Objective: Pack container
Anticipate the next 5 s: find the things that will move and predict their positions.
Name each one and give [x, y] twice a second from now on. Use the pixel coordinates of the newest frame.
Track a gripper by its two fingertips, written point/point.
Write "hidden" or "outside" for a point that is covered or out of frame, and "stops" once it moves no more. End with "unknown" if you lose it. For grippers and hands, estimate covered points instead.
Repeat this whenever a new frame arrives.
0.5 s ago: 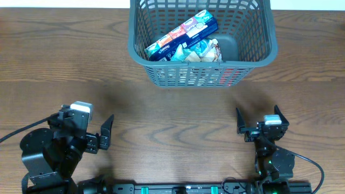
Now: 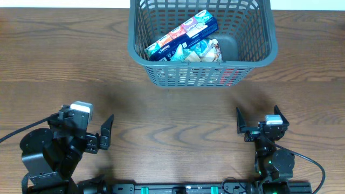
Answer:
robot's left gripper: [75, 108]/[109, 117] [75, 108]/[109, 117] [75, 108]/[109, 117] [80, 96]/[115, 109] [85, 90]/[120, 100] [90, 101]/[121, 108] [90, 106]/[120, 112] stops

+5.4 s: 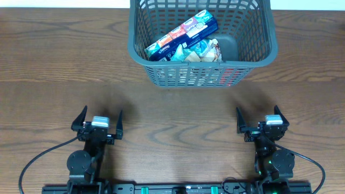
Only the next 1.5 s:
robot's left gripper: [87, 107]/[117, 111] [79, 111]/[109, 108] stops

